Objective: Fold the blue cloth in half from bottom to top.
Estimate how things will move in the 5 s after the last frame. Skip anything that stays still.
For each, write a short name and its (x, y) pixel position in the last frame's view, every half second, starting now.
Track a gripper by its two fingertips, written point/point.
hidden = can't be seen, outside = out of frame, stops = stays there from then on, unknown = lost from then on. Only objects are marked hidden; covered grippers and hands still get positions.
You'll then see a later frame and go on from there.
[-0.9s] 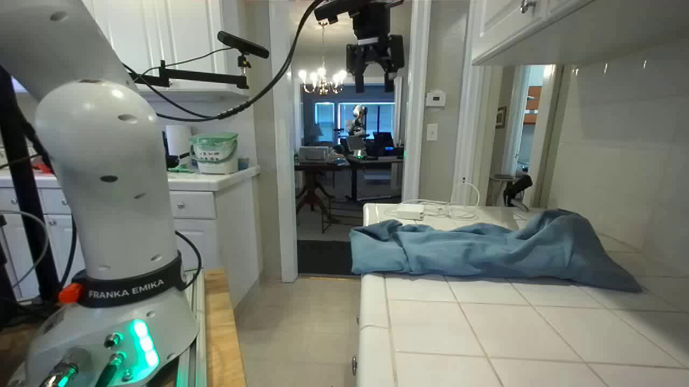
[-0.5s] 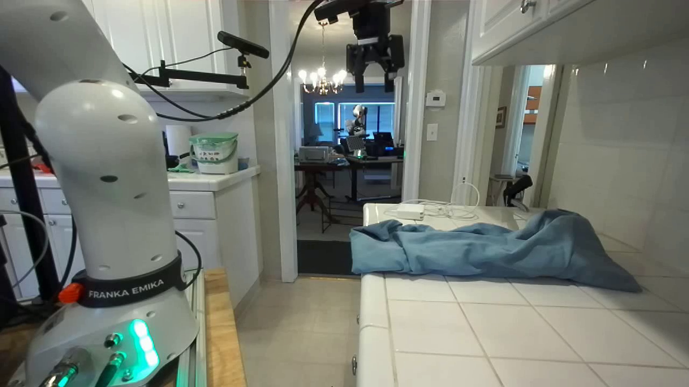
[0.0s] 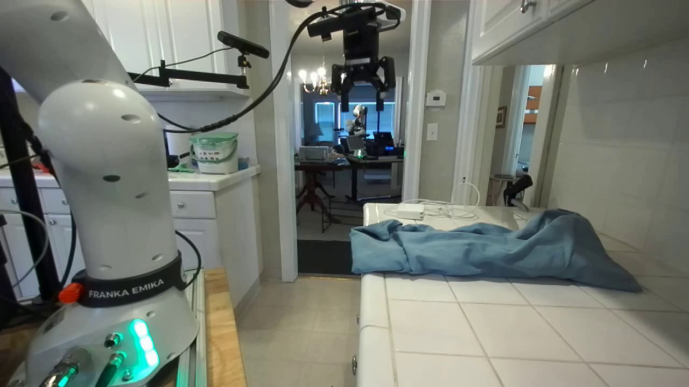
blue cloth: (498, 250) (498, 250) (498, 250) (498, 250) (498, 250) (498, 250) (498, 250) (498, 250) (498, 250) (498, 250) (476, 241)
gripper: (380, 111)/(348, 113) (378, 145)/(341, 154) (383, 167)/(347, 180) (391, 174)/(355, 191) (389, 193)/(356, 209) (383, 209)/(351, 221) (377, 224)/(344, 236) (372, 239)/(351, 247) (367, 245)/(363, 246) (373, 239)/(371, 239) (368, 211)/(366, 212)

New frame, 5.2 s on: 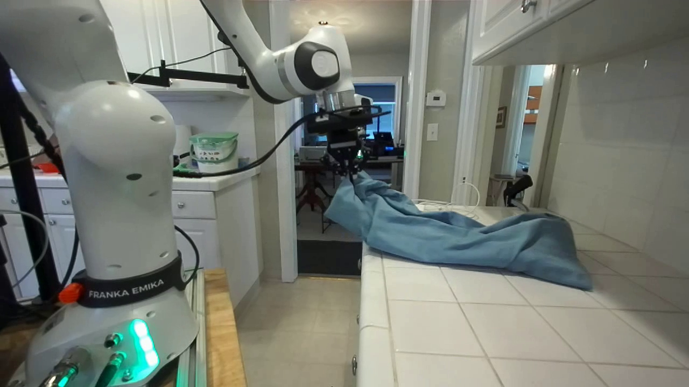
blue cloth: (459, 234) (420, 218) (407, 215) (396, 214) (385, 212) (415, 211) (429, 222) (436, 231) (434, 235) (435, 236) (439, 234)
gripper: (354, 190)/(352, 190) (338, 154)/(336, 154) (330, 144)/(328, 145) (315, 144)/(314, 144) (347, 147)/(345, 147) (427, 150)/(424, 150) (465, 173)/(463, 174) (485, 197)/(483, 198) (479, 223)/(477, 223) (488, 220)/(474, 225) (456, 173)/(425, 183)

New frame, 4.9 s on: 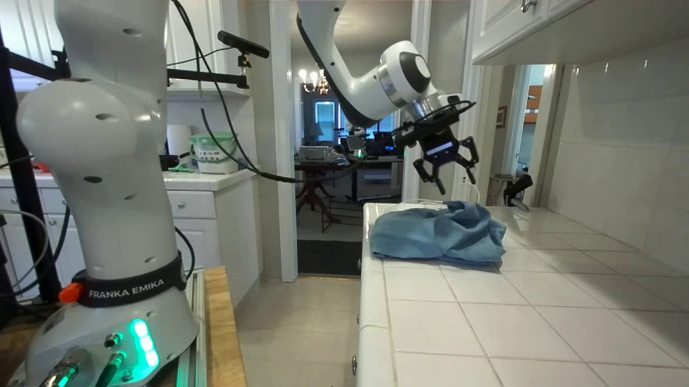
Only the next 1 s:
gripper: (472, 183)/(445, 193) (416, 145)/(382, 156) (392, 123)/(360, 135)

